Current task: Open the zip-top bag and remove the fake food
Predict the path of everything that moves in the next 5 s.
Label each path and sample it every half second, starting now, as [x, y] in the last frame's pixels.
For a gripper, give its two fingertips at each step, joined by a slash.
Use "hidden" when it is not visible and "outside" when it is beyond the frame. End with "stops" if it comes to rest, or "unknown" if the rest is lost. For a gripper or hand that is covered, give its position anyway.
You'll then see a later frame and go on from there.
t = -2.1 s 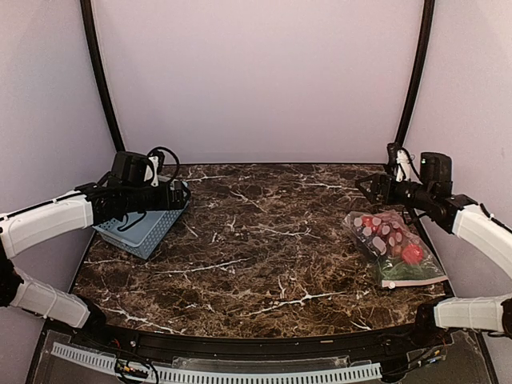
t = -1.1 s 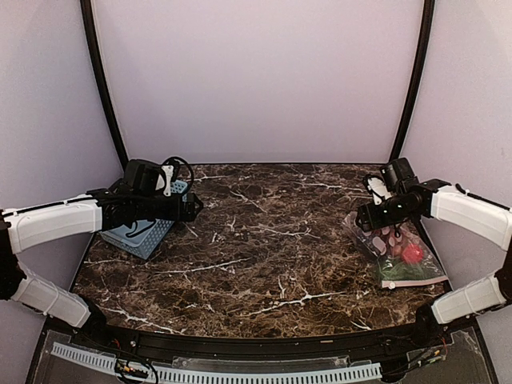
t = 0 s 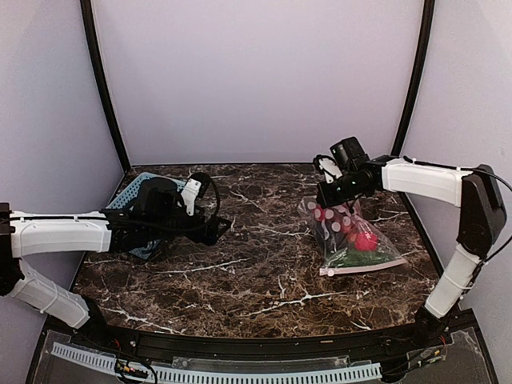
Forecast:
clear zip-top bag with fake food: [349, 237] [326, 228] [322, 226] [322, 225] [322, 225] [321, 224] [312, 216] [306, 218] [299, 230] [296, 235] [289, 239]
long green fake cucumber: [358, 258] [334, 247] [331, 245] [331, 245] [331, 245] [330, 245] [320, 234] [310, 229] [309, 234] [310, 239] [308, 244]
round green fake fruit: [339, 251] [315, 241] [311, 239] [311, 239] [311, 239] [311, 240] [305, 230] [299, 225] [299, 227] [296, 231] [291, 234]
robot's left gripper: [205, 212]/[231, 225] [237, 226]/[255, 253] [252, 237]/[263, 262] [280, 244]/[286, 271] [294, 248]/[296, 263] [296, 260]/[296, 260] [298, 227]/[299, 227] [289, 214]/[289, 214] [287, 209]/[287, 209] [283, 201]/[284, 205] [249, 179]/[257, 215]
robot's right gripper: [317, 200]/[317, 200] [283, 187]/[293, 185] [310, 195]/[327, 189] [334, 214]/[352, 207] [337, 214]/[357, 208] [341, 217]/[358, 211] [316, 239]/[328, 223] [320, 227]/[331, 207] [315, 221]/[322, 205] [309, 207]/[309, 206] [302, 205]/[303, 204]

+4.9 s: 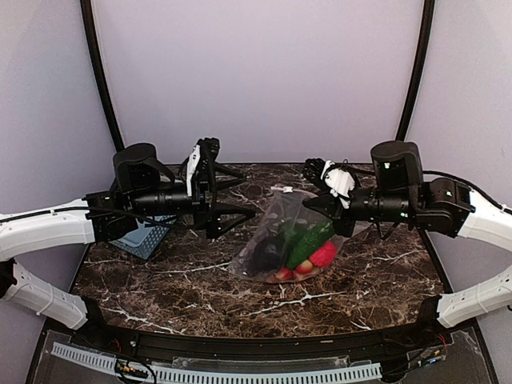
clear zip-top bag with fake food: [290, 238] [286, 246] [283, 244] [283, 244] [284, 246] [284, 246] [284, 244] [281, 243] [274, 242] [264, 233] [258, 222]
long green fake cucumber: [309, 243] [304, 248] [301, 249] [297, 253] [298, 256] [298, 256] [299, 257] [294, 256] [286, 254] [275, 246] [265, 236]
round green fake fruit: [291, 234] [288, 240] [280, 238] [278, 241] [279, 244] [279, 244] [279, 244] [276, 244] [269, 243] [261, 235] [256, 224]
robot's left gripper: [246, 179]/[254, 214] [274, 193]/[280, 226] [277, 195]/[281, 210] [280, 200]/[280, 201] [281, 204]/[282, 204] [283, 202]/[283, 203] [283, 204]/[283, 204] [277, 201]/[277, 202] [266, 195]/[266, 195] [250, 179]/[250, 179] [239, 167]/[239, 167]
robot's right gripper: [304, 203]/[304, 203] [295, 208]/[295, 207] [296, 209]/[296, 208] [292, 217]/[297, 199] [280, 200]/[285, 180] [275, 209]/[278, 191] [284, 192]/[285, 187] [291, 198]/[292, 194] [301, 205]/[302, 202] [317, 213]/[318, 210] [331, 224]/[332, 221]

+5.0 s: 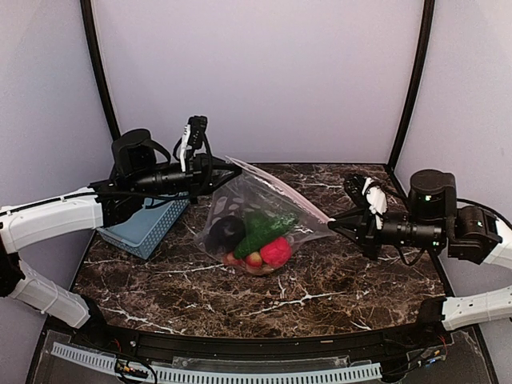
clear zip-top bag with fake food: [258, 222] [252, 221] [256, 227] [257, 233] [258, 236] [258, 236] [258, 236] [258, 234] [272, 231] [339, 219] [330, 235]
long green fake cucumber: [266, 236] [257, 236] [268, 238] [268, 245] [267, 250] [267, 250] [267, 250] [268, 248] [280, 246] [333, 230] [321, 240]
round green fake fruit: [256, 224] [249, 224] [250, 227] [252, 232] [253, 234] [254, 235] [254, 235] [253, 234] [268, 236] [340, 227] [332, 238]
robot's left gripper: [239, 168]/[239, 168] [237, 165]/[237, 166] [248, 187]/[248, 187] [252, 198]/[252, 198] [253, 199]/[252, 199] [252, 200]/[252, 200] [254, 198]/[254, 198] [252, 196]/[252, 196] [256, 190]/[256, 191] [282, 165]/[287, 171] [243, 201]/[253, 204]
robot's right gripper: [330, 223]/[332, 220] [327, 239]/[333, 226] [301, 199]/[308, 179] [274, 201]/[280, 186] [272, 199]/[277, 188] [279, 210]/[283, 200] [284, 213]/[289, 199] [288, 210]/[289, 205] [295, 205]/[295, 204] [344, 168]/[344, 167] [300, 202]/[301, 201]

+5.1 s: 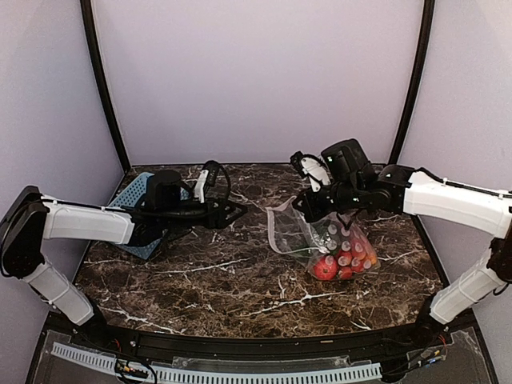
clear zip-top bag with fake food: [324, 240] [317, 250] [316, 252] [308, 258] stops
long green fake cucumber: [314, 244] [308, 250] [307, 252] [300, 256] [294, 255] [291, 256] [293, 256] [291, 257] [272, 259] [246, 258] [201, 233]
round green fake fruit: [326, 242] [318, 247] [316, 249] [308, 255] [306, 256] [306, 256] [306, 258] [306, 259] [302, 264] [297, 268] [295, 267]
robot's left gripper: [235, 208]/[246, 210] [250, 246]/[263, 246] [266, 255]/[268, 254] [239, 259]/[244, 260] [238, 240]/[248, 249] [266, 251]/[276, 265] [275, 259]/[282, 270] [277, 260]/[282, 268] [266, 261]/[271, 269] [241, 255]/[246, 264] [194, 242]/[202, 248]
robot's right gripper: [293, 205]/[294, 205] [273, 223]/[274, 223] [275, 227]/[275, 227] [278, 240]/[279, 240] [273, 239]/[273, 239] [272, 240]/[273, 240] [276, 243]/[276, 243] [276, 246]/[276, 246] [274, 246]/[274, 246] [276, 247]/[276, 247] [286, 243]/[287, 243]

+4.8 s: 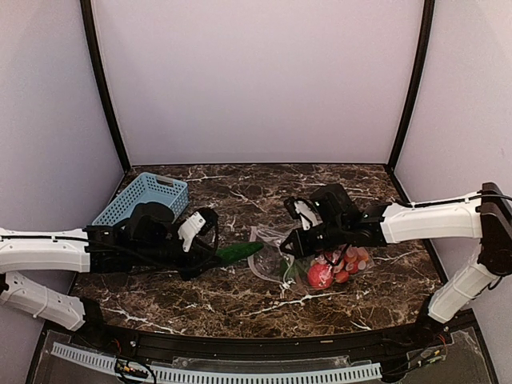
long green fake cucumber: [232, 254] [163, 208] [147, 205] [159, 206] [167, 206] stops
round green fake fruit: [294, 269] [298, 266] [298, 265] [298, 263] [298, 262] [298, 262] [297, 262] [295, 262] [294, 262] [288, 259] [279, 257]
robot's left gripper: [214, 252]/[221, 260] [151, 214]/[160, 212] [140, 206]/[149, 202] [153, 206]/[168, 198] [171, 189]/[189, 189] [243, 232]/[253, 250] [289, 246]/[295, 268] [298, 249]/[304, 278] [298, 249]/[305, 275] [293, 251]/[300, 272] [277, 245]/[285, 267]
robot's right gripper: [282, 248]/[282, 248] [287, 240]/[288, 240] [288, 239]/[288, 239] [289, 236]/[289, 236] [286, 233]/[286, 233] [284, 234]/[285, 234] [287, 233]/[287, 232] [290, 240]/[290, 240] [293, 243]/[294, 243] stops

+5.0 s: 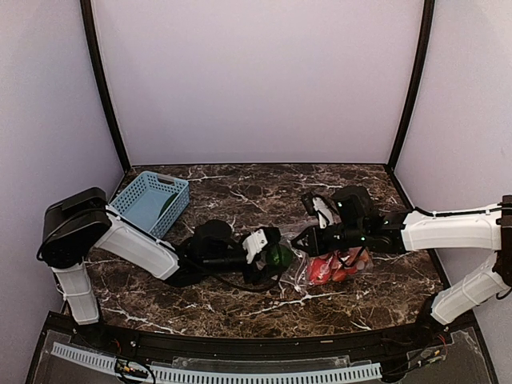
clear zip-top bag with fake food: [316, 259] [307, 258] [305, 258] [304, 258] [302, 256] [300, 254] [299, 252] [299, 253] [299, 256] stops
round green fake fruit: [278, 257] [250, 237] [211, 221] [173, 205] [154, 198] hidden [149, 198] [147, 202] stops
robot's left gripper: [277, 245]/[285, 267] [250, 223]/[261, 242] [178, 183]/[195, 184] [142, 191]/[159, 184] [142, 200]/[163, 192] [161, 186]/[182, 184] [227, 216]/[237, 234] [267, 242]/[271, 256] [271, 245]/[276, 261] [269, 243]/[277, 267] [268, 248]/[276, 273]
robot's right gripper: [293, 243]/[293, 243] [292, 246]/[292, 246] [291, 246]/[291, 246] [290, 245]/[290, 245] [289, 243]/[289, 243] [284, 236]/[284, 236] [275, 231]/[276, 231] [265, 230]/[266, 230] [295, 218]/[310, 216] [333, 236]/[351, 238] [330, 243]/[340, 244]

